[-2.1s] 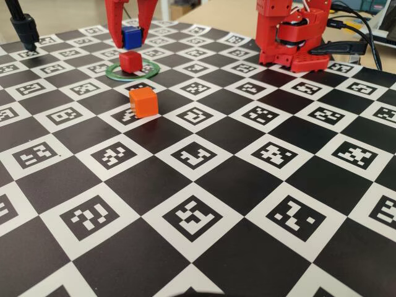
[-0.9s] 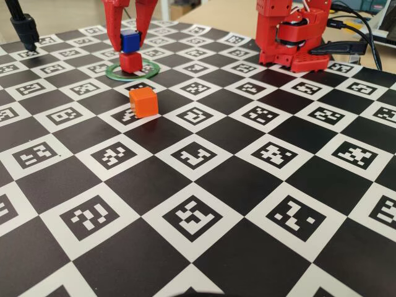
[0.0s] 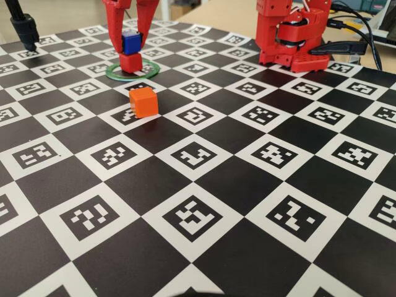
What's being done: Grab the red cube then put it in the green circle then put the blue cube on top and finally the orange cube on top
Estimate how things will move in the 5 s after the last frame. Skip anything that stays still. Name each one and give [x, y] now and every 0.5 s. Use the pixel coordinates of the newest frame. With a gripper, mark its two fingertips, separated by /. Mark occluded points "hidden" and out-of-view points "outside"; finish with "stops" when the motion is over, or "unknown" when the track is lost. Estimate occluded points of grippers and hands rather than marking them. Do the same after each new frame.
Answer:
red robot gripper: [119, 53]/[142, 49] [119, 54]/[142, 50] [118, 54]/[141, 50] [117, 54]/[141, 50] [109, 56]/[142, 51] [108, 56]/[144, 51] [112, 50]/[148, 44] [107, 37]/[146, 32] outside [112, 14]/[159, 11] [115, 33]/[164, 28]

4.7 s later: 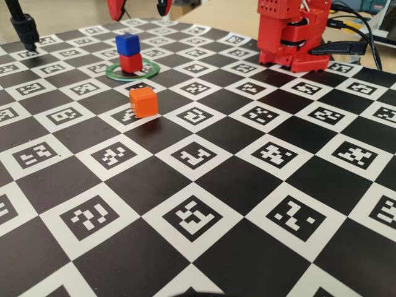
orange cube: [144, 102] [144, 102] [144, 102] [144, 102] [144, 102] [144, 102] [145, 102] [147, 102] [144, 71] [142, 39] [130, 7]
red robot gripper: [116, 20]/[163, 16] [114, 42]/[164, 37] [118, 84]/[167, 71] [115, 109]/[164, 94] [114, 116]/[164, 102] [118, 117]/[164, 105] [125, 116]/[163, 107] [132, 115]/[163, 110] [128, 84]/[161, 79] [125, 53]/[158, 48] outside

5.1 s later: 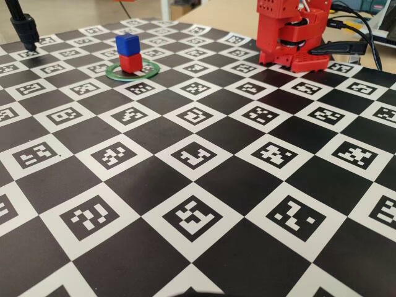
orange cube: [127, 0] hidden [131, 1] [127, 1] [121, 3] [122, 11] [124, 15] [126, 18] [129, 21] stops
red robot gripper: outside outside [118, 11]/[142, 6] [113, 10]/[137, 6] [107, 13]/[132, 9] [109, 22]/[133, 18] [111, 26]/[134, 22] [113, 29]/[136, 24] [117, 33]/[139, 28] stops

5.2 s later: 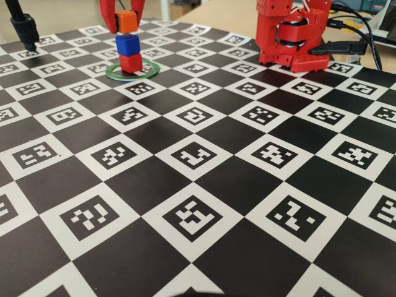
red robot gripper: [114, 33]/[137, 29] [116, 36]/[139, 31] [114, 36]/[137, 31] [113, 37]/[137, 32] [103, 39]/[138, 33] [102, 26]/[142, 21] [114, 13]/[150, 11] [136, 17]/[163, 18] [168, 40]/[182, 42] [194, 48]/[199, 48] [213, 60]/[212, 59]

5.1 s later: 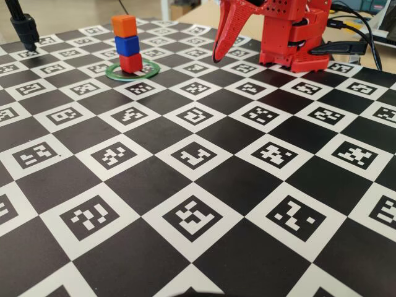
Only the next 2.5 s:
red robot gripper: [216, 62]/[215, 61] [225, 75]/[223, 74] [232, 82]/[230, 81] [234, 79]/[231, 79] [238, 79]/[235, 79] [238, 79]/[235, 79]

